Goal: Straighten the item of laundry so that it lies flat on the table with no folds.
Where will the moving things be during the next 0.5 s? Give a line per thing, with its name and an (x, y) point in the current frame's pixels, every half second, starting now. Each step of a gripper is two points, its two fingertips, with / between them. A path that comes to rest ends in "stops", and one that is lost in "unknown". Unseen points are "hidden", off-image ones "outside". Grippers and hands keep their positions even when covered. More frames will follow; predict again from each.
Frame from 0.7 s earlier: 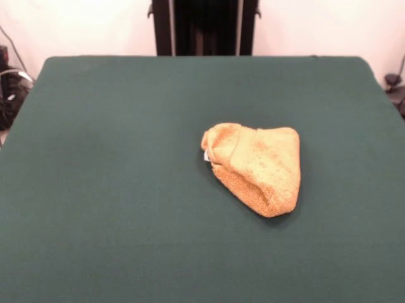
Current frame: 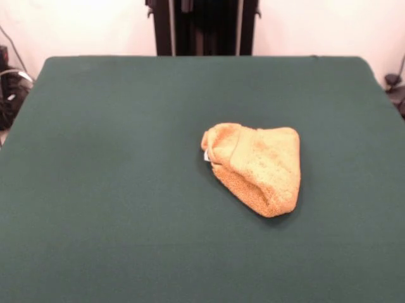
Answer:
gripper: (186, 12)/(160, 8) (189, 34)/(165, 31)

